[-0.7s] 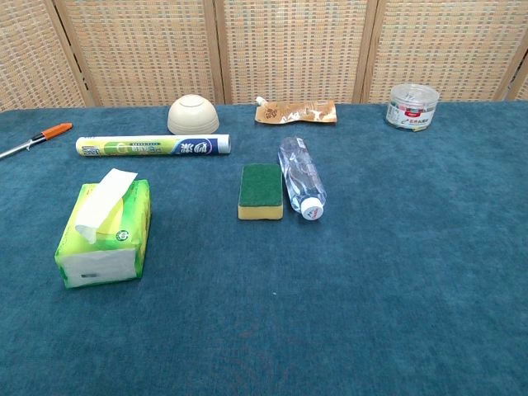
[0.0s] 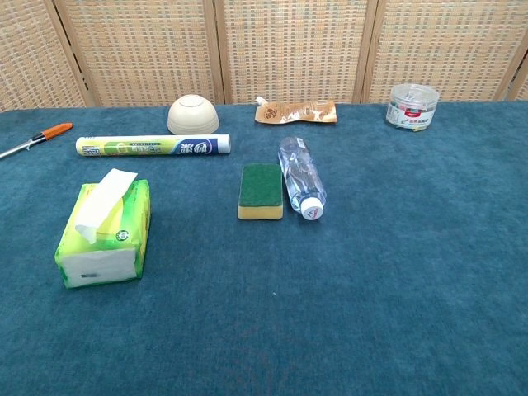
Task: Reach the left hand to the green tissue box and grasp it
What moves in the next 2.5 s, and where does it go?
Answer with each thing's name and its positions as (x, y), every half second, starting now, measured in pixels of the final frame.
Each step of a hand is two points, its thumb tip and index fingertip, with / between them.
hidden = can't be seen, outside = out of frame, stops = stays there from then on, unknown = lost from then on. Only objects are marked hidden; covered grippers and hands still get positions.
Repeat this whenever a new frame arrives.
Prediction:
green tissue box: (105, 234) (105, 234) (105, 234) (105, 234) (108, 236) (119, 239)
white tissue sheet: (104, 203) (104, 203) (108, 203) (111, 204) (110, 192) (106, 144)
left robot hand: outside (12, 215)/(87, 170) (63, 222)/(122, 194) (97, 222)/(136, 212) (114, 182)/(119, 193) (106, 95)/(107, 113)

